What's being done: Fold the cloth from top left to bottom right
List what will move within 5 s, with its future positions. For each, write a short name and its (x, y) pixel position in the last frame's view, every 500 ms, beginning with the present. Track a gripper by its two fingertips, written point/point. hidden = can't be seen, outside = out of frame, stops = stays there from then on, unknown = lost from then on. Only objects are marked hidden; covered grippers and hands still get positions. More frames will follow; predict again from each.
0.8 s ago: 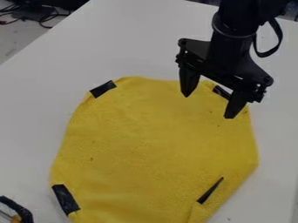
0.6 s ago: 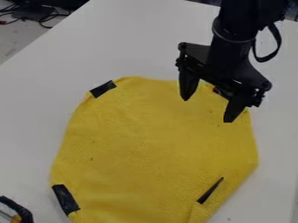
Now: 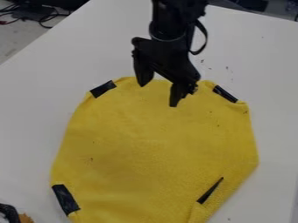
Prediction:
yellow cloth with black taped corners: (152, 150) (152, 150) (152, 150) (152, 150) (149, 148) (143, 143) (135, 135) (142, 142) (150, 154) (152, 156) (155, 154)
black robot gripper: (142, 86)/(173, 106) (112, 74)/(136, 91) (99, 77)/(120, 93) (98, 78)/(117, 91) (103, 81)/(114, 88) (106, 77)/(110, 79) (113, 51)/(117, 53) (148, 63)/(152, 65) (178, 89)/(183, 91) (183, 86)/(199, 99) (180, 72)/(214, 102)

